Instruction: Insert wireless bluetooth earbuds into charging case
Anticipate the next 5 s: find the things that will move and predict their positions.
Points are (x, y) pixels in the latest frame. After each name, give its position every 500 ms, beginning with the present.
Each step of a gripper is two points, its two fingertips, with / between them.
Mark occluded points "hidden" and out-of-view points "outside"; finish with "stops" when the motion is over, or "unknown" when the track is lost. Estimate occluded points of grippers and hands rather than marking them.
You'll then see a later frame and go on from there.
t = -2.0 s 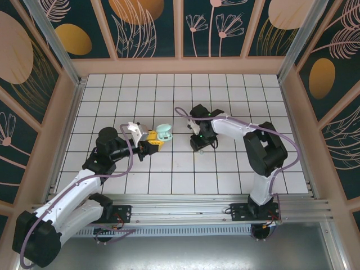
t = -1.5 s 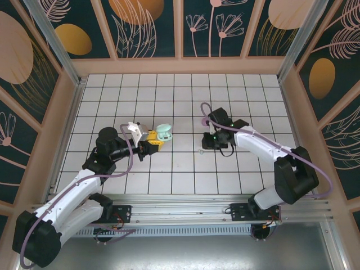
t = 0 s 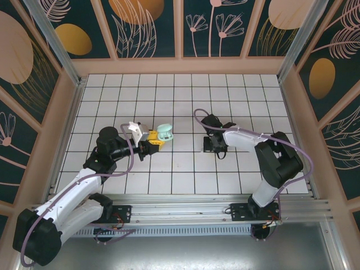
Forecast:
robot's right gripper: (211, 148)/(211, 148) (205, 145)/(209, 146) (200, 149)/(206, 151) (200, 149)/(205, 152) (200, 145)/(204, 147) (200, 148)/(203, 148) (200, 139)/(201, 139) (186, 128)/(187, 128) (172, 126)/(173, 126) (161, 131)/(162, 131) (158, 128)/(159, 128)

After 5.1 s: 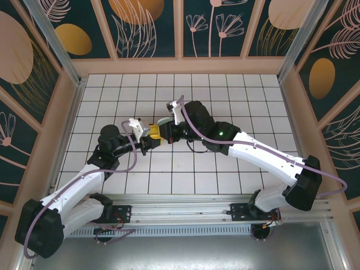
robot's right gripper: (158, 127)/(159, 127) (159, 125)/(160, 124) (160, 125)/(160, 125) (160, 126)/(163, 125) (161, 126)/(165, 125) stops

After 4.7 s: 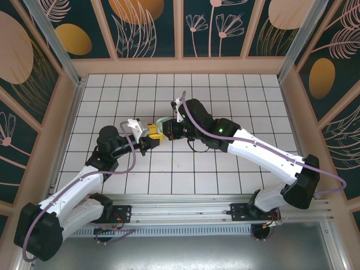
robot's right gripper: (162, 126)/(164, 125) (162, 125)/(166, 124) (159, 124)/(164, 123) (158, 122)/(164, 121) (159, 123)/(163, 122) (160, 123)/(163, 122) (161, 125)/(165, 124) (160, 126)/(163, 125) (158, 127)/(164, 126) (165, 116)/(172, 114) (167, 112)/(173, 111)

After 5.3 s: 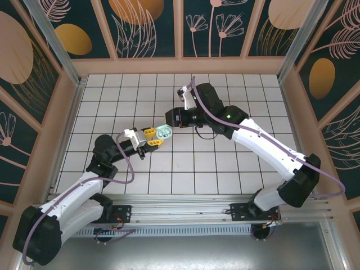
mint green charging case: (164, 132) (164, 130) (164, 127) (165, 125) (172, 132) (179, 139) stops
robot's left gripper: (160, 133)/(163, 138) (162, 131)/(164, 136) (162, 128)/(164, 133) (162, 123)/(166, 132) (151, 117)/(165, 133) (145, 120)/(160, 135) (137, 119)/(155, 129) (103, 124)/(124, 121) (95, 127)/(115, 122) stops
robot's right gripper: (165, 117)/(171, 116) (173, 125)/(180, 124) (165, 125)/(170, 125) (165, 123)/(167, 123) (179, 121)/(182, 123) (178, 137)/(181, 138) (185, 127)/(198, 129) (233, 109)/(252, 113) (247, 112)/(266, 117) (248, 112)/(269, 115) (247, 121)/(267, 124)

